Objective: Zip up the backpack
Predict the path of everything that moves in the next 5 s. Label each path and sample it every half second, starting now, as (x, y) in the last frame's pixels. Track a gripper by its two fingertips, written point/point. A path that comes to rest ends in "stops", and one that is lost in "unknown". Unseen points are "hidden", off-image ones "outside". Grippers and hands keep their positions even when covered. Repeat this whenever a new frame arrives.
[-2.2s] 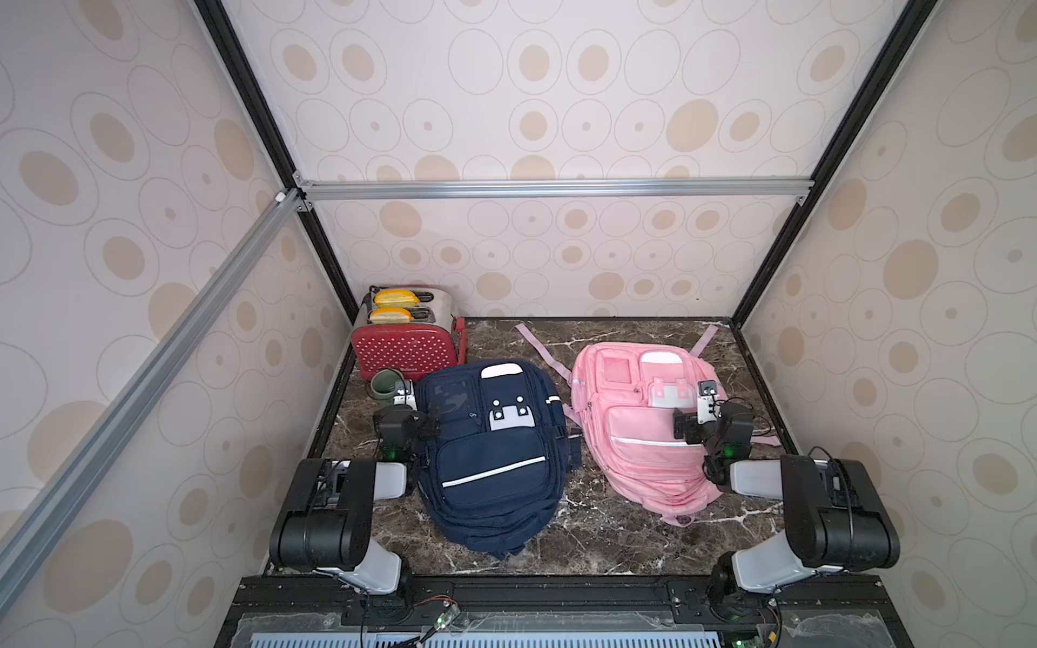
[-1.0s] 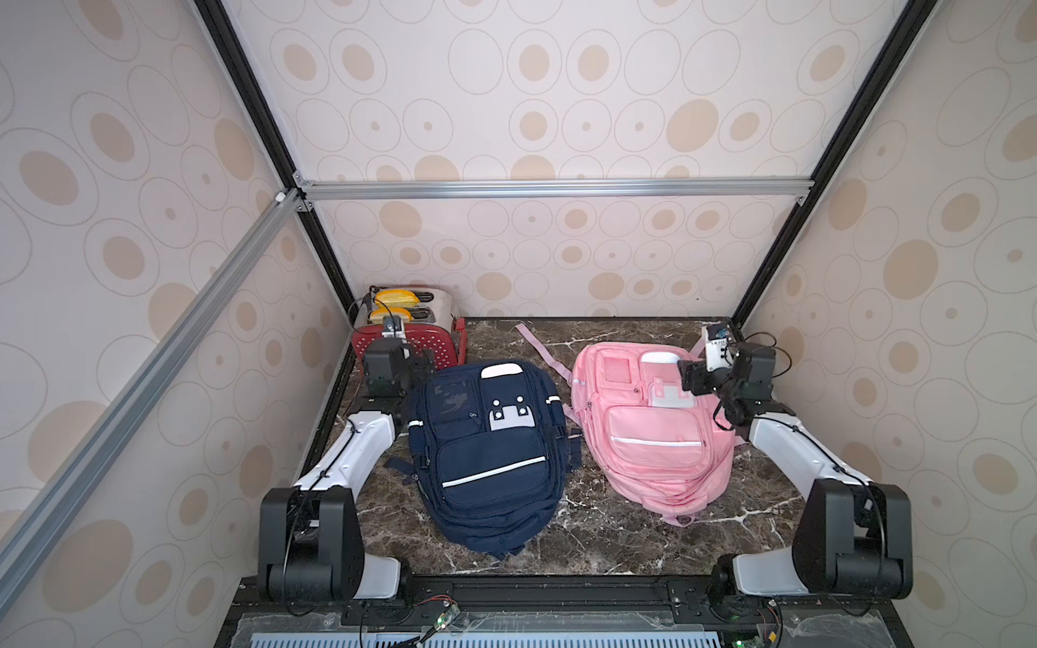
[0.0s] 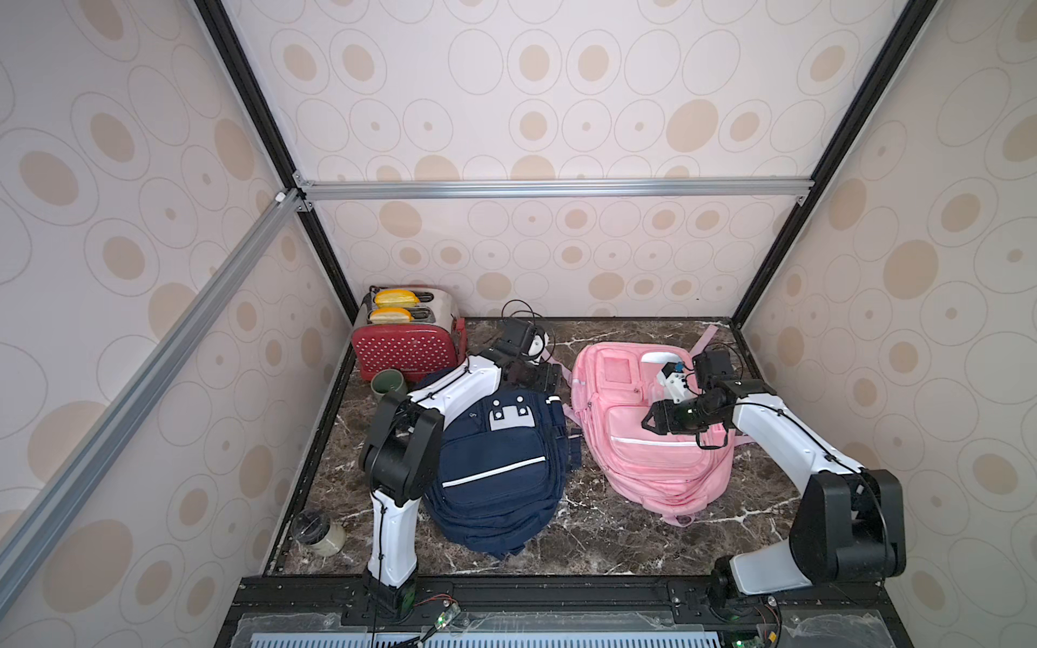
robot's left gripper: (536, 385)/(565, 382) (560, 398)/(580, 394) (571, 398)/(572, 398) (566, 394)/(566, 394) (563, 388)/(581, 385) (577, 389)/(577, 389) (566, 399)/(566, 399) (566, 399)/(566, 399) (566, 399)/(566, 399) (566, 400)/(566, 400) (558, 397)/(558, 397)
robot's right gripper: (642, 422)/(660, 426) (647, 435)/(664, 440) (654, 440)/(665, 446) (653, 410)/(661, 414) (652, 408)/(663, 413) (650, 412)/(662, 418) (650, 393)/(662, 399) (619, 386)/(629, 392) (593, 393)/(602, 399) (584, 397)/(594, 403) (576, 394)/(585, 400)

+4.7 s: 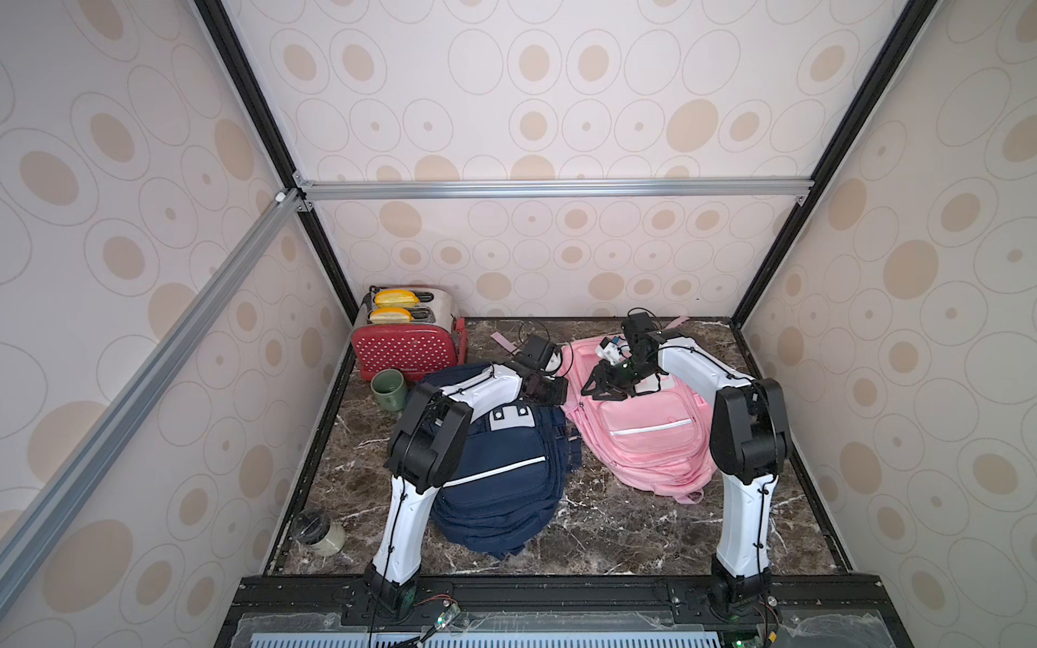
robot's left gripper: (564, 399)/(564, 399) (559, 399)/(559, 399) (548, 397)/(563, 399) (523, 372)/(540, 372) (529, 378)/(544, 376) (529, 381)/(544, 379) stops
robot's right gripper: (581, 392)/(591, 398) (576, 394)/(582, 398) (581, 398)/(589, 403) (577, 391)/(585, 397) (575, 397)/(583, 402) (568, 399)/(577, 404) (566, 394)/(572, 397) (574, 396)/(576, 397) (579, 403)/(583, 402) (580, 416)/(585, 413) (564, 393)/(576, 390)

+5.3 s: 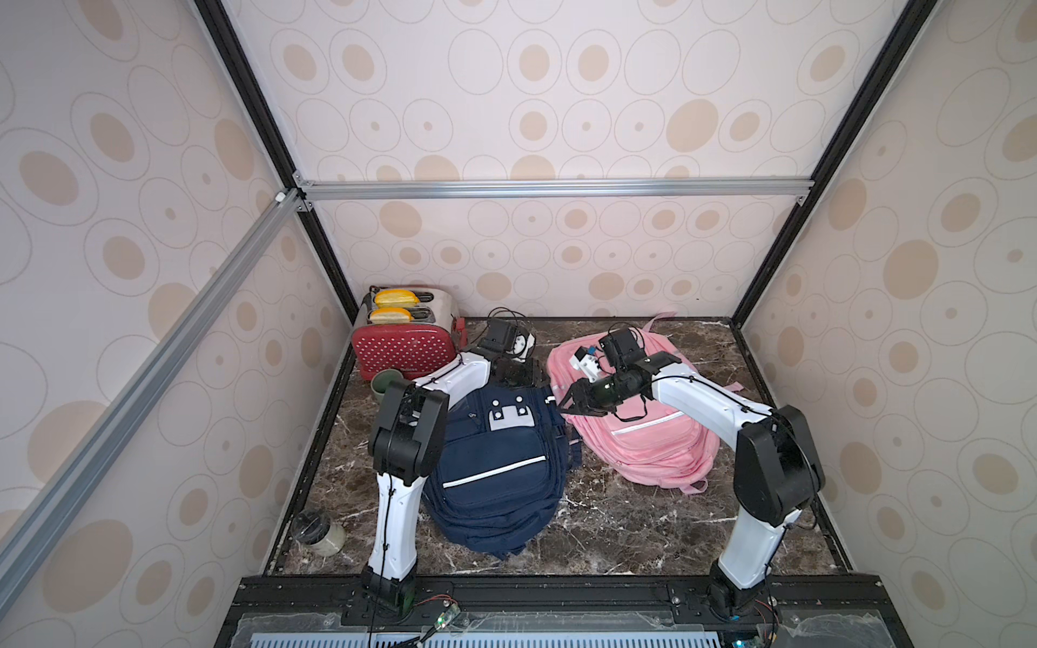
robot's left gripper: (536, 384)/(549, 379) (541, 378)/(555, 373) (543, 375)/(557, 370) (543, 375)/(557, 370) (545, 374)/(559, 367) (558, 371)/(571, 363) (574, 371)/(574, 371) (566, 382)/(577, 375) stops
robot's right gripper: (557, 410)/(568, 414) (559, 422)/(569, 429) (563, 416)/(572, 424) (568, 417)/(577, 424) (579, 419)/(589, 427) (581, 410)/(591, 418) (592, 409)/(602, 418) (600, 409)/(609, 418) (599, 404)/(608, 414) (593, 403)/(603, 413) (591, 408)/(600, 416)

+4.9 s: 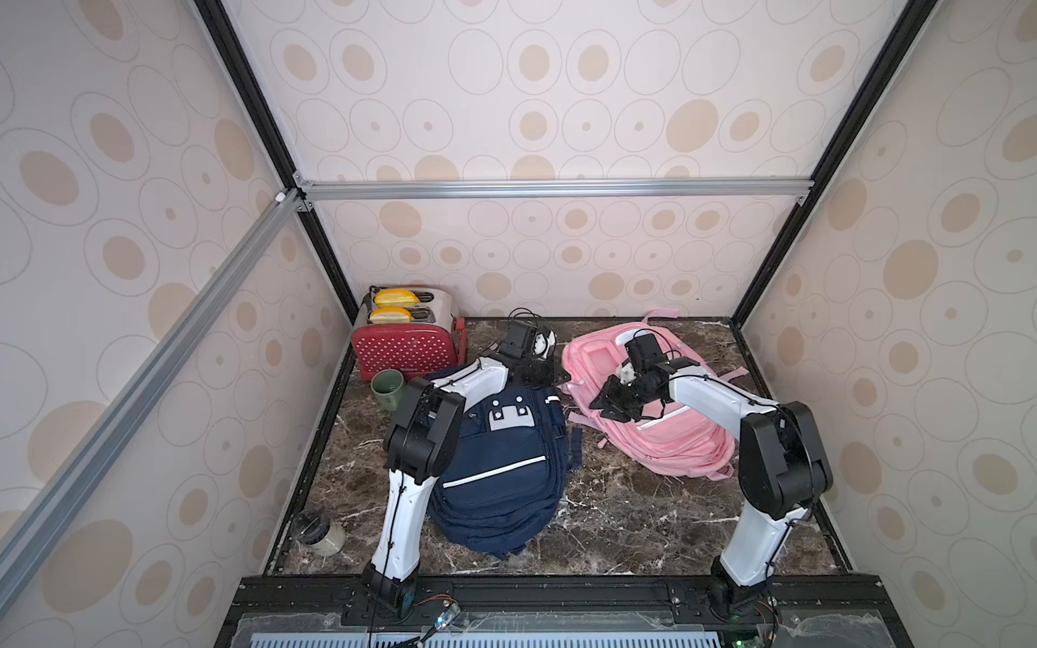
pink backpack: (651, 399) (645, 397) (642, 395) (650, 402) (656, 414) (660, 427) (664, 432) stops
robot's left gripper: (571, 378)/(571, 378) (569, 380)/(569, 380) (565, 382)/(565, 382) (564, 376)/(564, 376) (570, 376)/(570, 376) (572, 377)/(572, 377) (570, 378)/(572, 376) (548, 346)/(555, 339) (568, 399)/(577, 389) (589, 411)/(599, 400) (588, 419)/(597, 410)
robot's right gripper: (591, 406)/(600, 415) (591, 415)/(596, 419) (591, 417)/(592, 417) (597, 416)/(597, 417) (606, 425)/(606, 425) (605, 428)/(605, 428) (606, 429)/(607, 429) (608, 446)/(608, 446) (609, 442)/(609, 442) stops

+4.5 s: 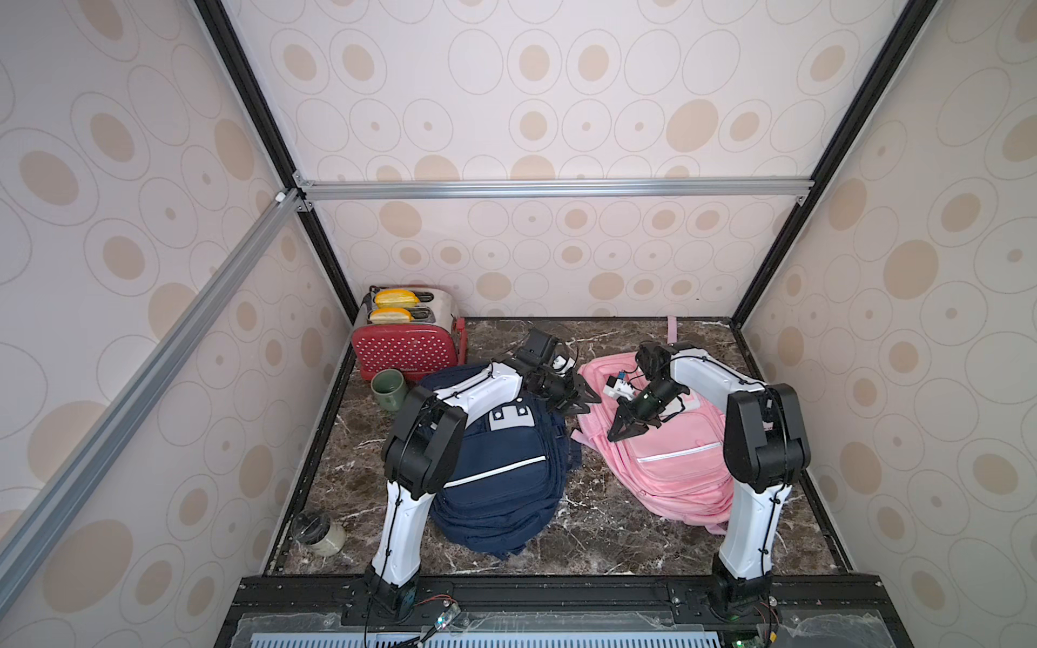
pink backpack: (664, 437) (664, 436) (665, 435) (668, 434) (668, 429) (666, 423) (660, 417) (655, 415) (650, 414) (643, 407) (633, 405)
robot's left gripper: (591, 410)/(600, 401) (589, 418)/(598, 409) (598, 413)/(604, 407) (602, 408)/(603, 406) (601, 403)/(602, 401) (601, 398)/(602, 397) (593, 390)/(594, 388) (588, 384)/(589, 382) (586, 388)/(587, 386) (575, 379)/(576, 377) (517, 362)/(524, 350)
robot's right gripper: (610, 439)/(610, 439) (608, 435)/(608, 435) (607, 433)/(608, 433) (608, 435)/(608, 435) (608, 432)/(608, 432) (611, 429)/(611, 429) (600, 416)/(600, 416) (594, 408)/(594, 408) (610, 447)/(610, 447) (623, 450)/(623, 450) (622, 458)/(622, 458)

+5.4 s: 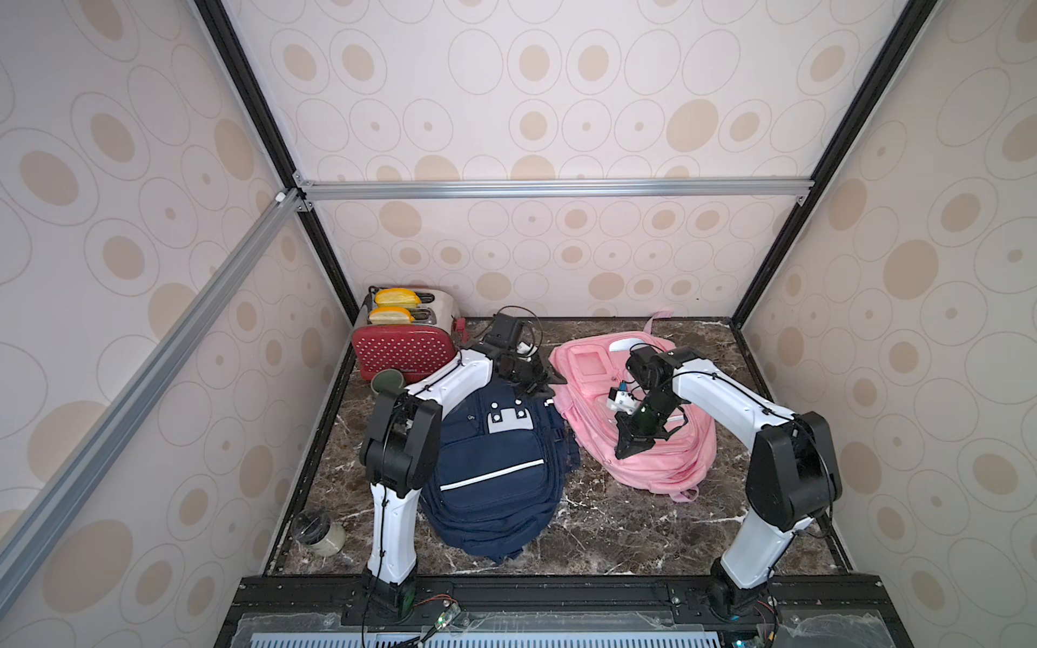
pink backpack: (635, 408) (635, 406) (634, 403) (632, 402) (632, 403) (628, 401) (612, 389) (602, 381) stops
robot's left gripper: (554, 393)/(564, 381) (574, 418)/(584, 405) (585, 418)/(592, 409) (592, 414)/(592, 414) (585, 417)/(586, 417) (580, 412)/(580, 412) (561, 397)/(562, 397) (549, 391)/(549, 391) (556, 389)/(556, 388) stops
robot's right gripper: (618, 456)/(618, 457) (612, 442)/(612, 442) (608, 438)/(608, 438) (602, 438)/(602, 438) (605, 445)/(605, 445) (622, 448)/(622, 448) (661, 450)/(661, 450) (644, 426)/(655, 429) (593, 406)/(604, 411) (587, 431)/(599, 436) (583, 427)/(595, 432)

